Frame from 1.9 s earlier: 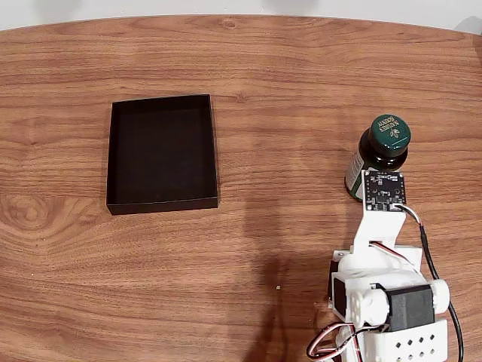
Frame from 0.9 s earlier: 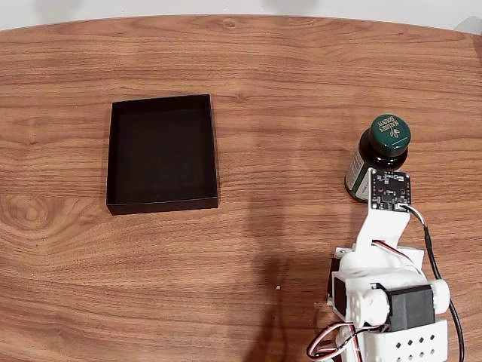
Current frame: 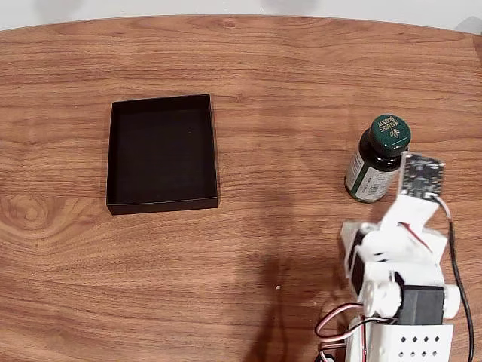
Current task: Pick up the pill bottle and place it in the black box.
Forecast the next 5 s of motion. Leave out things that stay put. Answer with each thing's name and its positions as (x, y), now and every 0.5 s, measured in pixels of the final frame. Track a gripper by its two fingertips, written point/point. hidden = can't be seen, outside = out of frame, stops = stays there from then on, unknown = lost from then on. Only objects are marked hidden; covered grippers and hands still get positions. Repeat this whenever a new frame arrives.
green pill bottle: (378, 159) (378, 159) (378, 159) (378, 159) (378, 159) (378, 159) (378, 159) (379, 156) (381, 153) (369, 155) (342, 139)
gripper: (400, 143)/(398, 154) (432, 123)/(422, 147) (440, 106)/(425, 135) (453, 103)/(435, 132) (448, 102)/(431, 130) (433, 96)/(417, 123) (430, 96)/(414, 122) (429, 87)/(415, 113) (432, 79)/(423, 100) (414, 82)/(407, 100) (383, 65)/(376, 81)

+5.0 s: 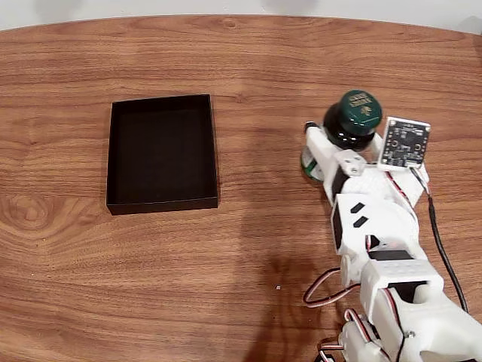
green pill bottle: (342, 139) (297, 144) (250, 128) (209, 118) (185, 119) (176, 121) (172, 119) (170, 116) stops
gripper: (383, 65)/(376, 81) (332, 63)/(324, 80) (282, 36)/(273, 55) (222, 31)/(212, 51) (198, 34)/(191, 55) (185, 36)/(179, 57) (179, 44)/(176, 64) (180, 43)/(177, 62) (185, 46)/(180, 68) (198, 57)/(194, 81) (220, 70)/(216, 96)

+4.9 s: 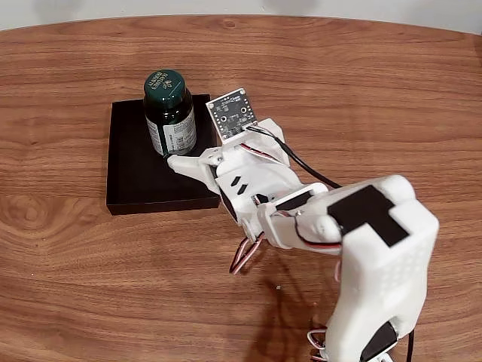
gripper: (216, 72)/(212, 97) (248, 64)/(242, 90) (283, 53)/(275, 82) (333, 51)/(323, 80) (355, 66)/(343, 92) (356, 94)/(354, 114) (335, 146)/(337, 150) (340, 168)/(342, 171) (344, 179)/(344, 183) stops

